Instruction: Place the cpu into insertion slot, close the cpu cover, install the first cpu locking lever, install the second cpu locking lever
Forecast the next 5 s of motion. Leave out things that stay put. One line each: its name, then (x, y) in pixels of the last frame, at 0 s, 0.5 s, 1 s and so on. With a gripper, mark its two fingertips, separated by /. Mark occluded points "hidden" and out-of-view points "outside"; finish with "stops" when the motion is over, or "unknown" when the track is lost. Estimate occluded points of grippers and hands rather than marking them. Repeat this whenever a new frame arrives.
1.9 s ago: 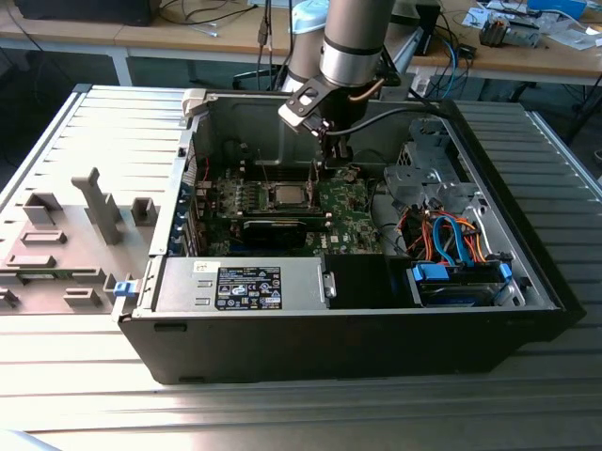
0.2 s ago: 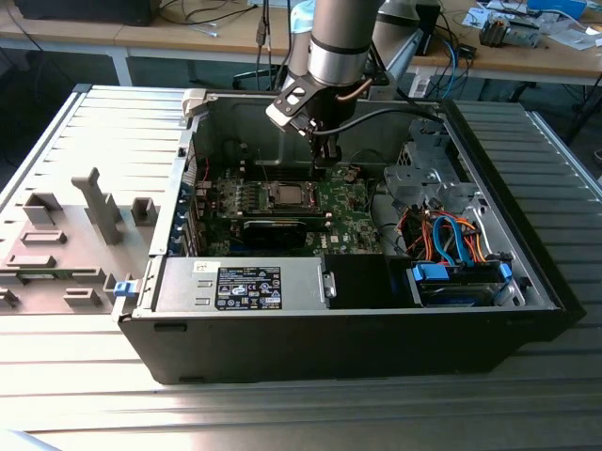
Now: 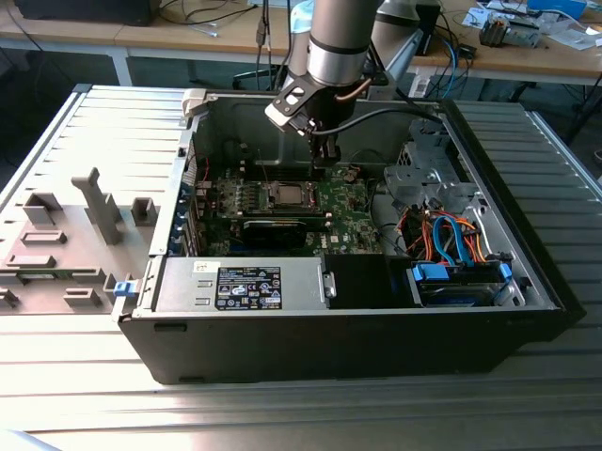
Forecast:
gripper: (318, 181)/(318, 180) (315, 181)/(315, 181) (313, 181)/(313, 181) (310, 181)/(310, 181) (308, 181)/(308, 181) (305, 181)/(305, 181) (302, 181)/(302, 181) (300, 181)/(300, 181) (298, 182)/(298, 182) stops

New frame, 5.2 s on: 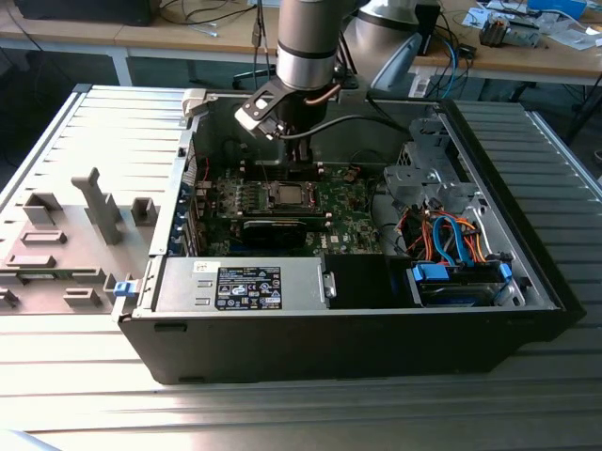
gripper: (293, 184)/(293, 184) (292, 184)/(292, 184) (291, 184)/(291, 184) (290, 185)/(290, 184) (290, 185)/(289, 184) (288, 188)/(287, 187) (286, 193)/(286, 193) (283, 197)/(283, 197) (281, 200)/(281, 200) stops

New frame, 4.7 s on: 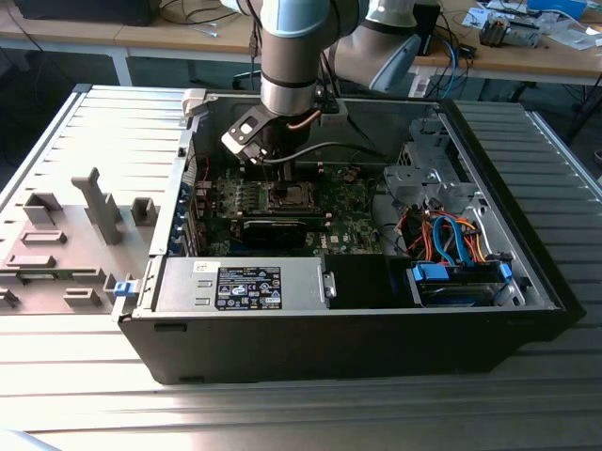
gripper: (280, 202)/(280, 202) (281, 201)/(281, 201) (281, 196)/(281, 196) (283, 196)/(283, 196) (286, 196)/(285, 195) (286, 196)/(286, 195) (288, 196)/(288, 195) (289, 195)/(289, 195) stops

